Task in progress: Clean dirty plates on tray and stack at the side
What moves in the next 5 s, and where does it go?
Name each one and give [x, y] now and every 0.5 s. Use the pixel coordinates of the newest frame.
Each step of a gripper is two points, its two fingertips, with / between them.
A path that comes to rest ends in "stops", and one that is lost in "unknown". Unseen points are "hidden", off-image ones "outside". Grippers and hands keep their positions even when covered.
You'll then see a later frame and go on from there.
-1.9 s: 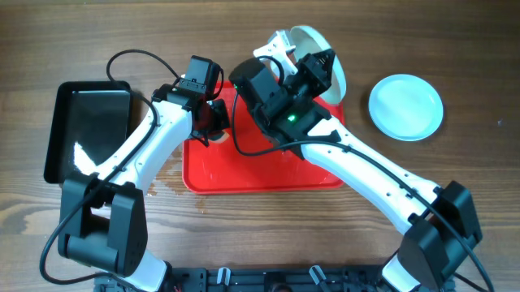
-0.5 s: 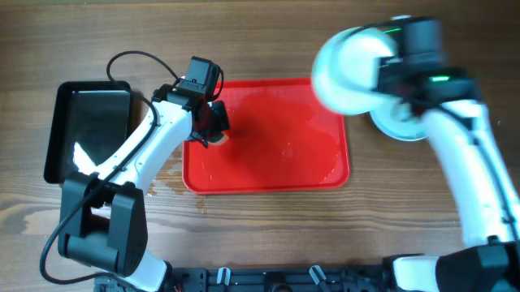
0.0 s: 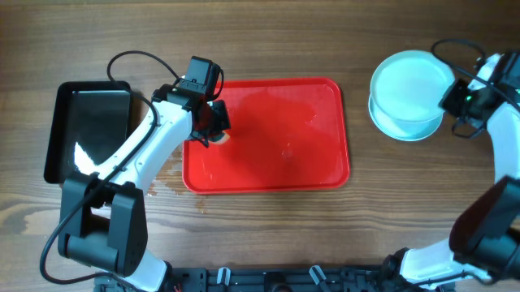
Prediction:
light blue plate: [412, 86] [412, 94] [406, 107] stops
green and orange sponge: [215, 124] [216, 124] [216, 124] [189, 106] [99, 111] [99, 117] [99, 122] stops
robot's left gripper: [217, 125]/[217, 125] [217, 125]/[218, 125] [218, 125]/[218, 125] [187, 104]/[187, 104] [95, 108]/[95, 108] [85, 135]/[102, 115] [82, 115]/[84, 112] [97, 130]/[97, 130] [98, 110]/[98, 110] [73, 102]/[73, 102] [91, 136]/[91, 136]
robot's right gripper: [447, 103]/[447, 104] [448, 109]/[449, 110] [432, 102]/[452, 119] [389, 88]/[408, 104] [340, 92]/[363, 103] [325, 94]/[350, 105] stops

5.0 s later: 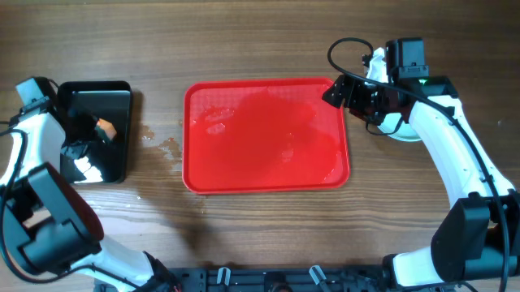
green and orange sponge: [97, 126] [98, 125] [104, 121] stops
robot's left gripper: [91, 136]/[91, 136] [93, 132]/[93, 132] [98, 123]/[98, 123] [95, 106]/[95, 106] [110, 116]/[110, 116] [89, 98]/[89, 98] [97, 117]/[97, 117] [91, 94]/[91, 94] [122, 123]/[122, 123] [98, 93]/[98, 93] [96, 109]/[96, 109]

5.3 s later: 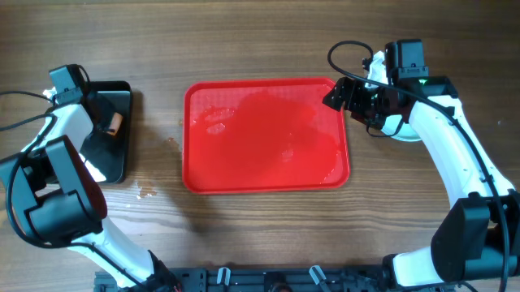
robot's left gripper: [96, 112]/[96, 112] [63, 96]/[90, 64] [79, 110]/[105, 78] stops
robot's right gripper: [325, 101]/[352, 113] [333, 100]/[362, 112] [361, 131]/[394, 141] [365, 146]/[403, 159] [363, 139]/[403, 152] [365, 137]/[407, 131] [360, 152]/[403, 141] [374, 146]/[421, 138] [368, 151]/[412, 146] stops

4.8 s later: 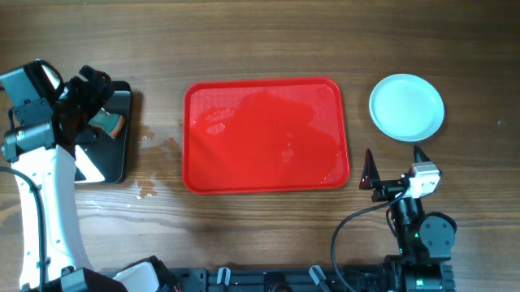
robot's left gripper: [79, 109]/[105, 77] [79, 109]/[105, 77] [92, 133]/[121, 104] [135, 149]/[170, 136] [146, 164]/[180, 157] [153, 161]/[190, 161] [142, 155]/[182, 157] [136, 156]/[179, 156] stops

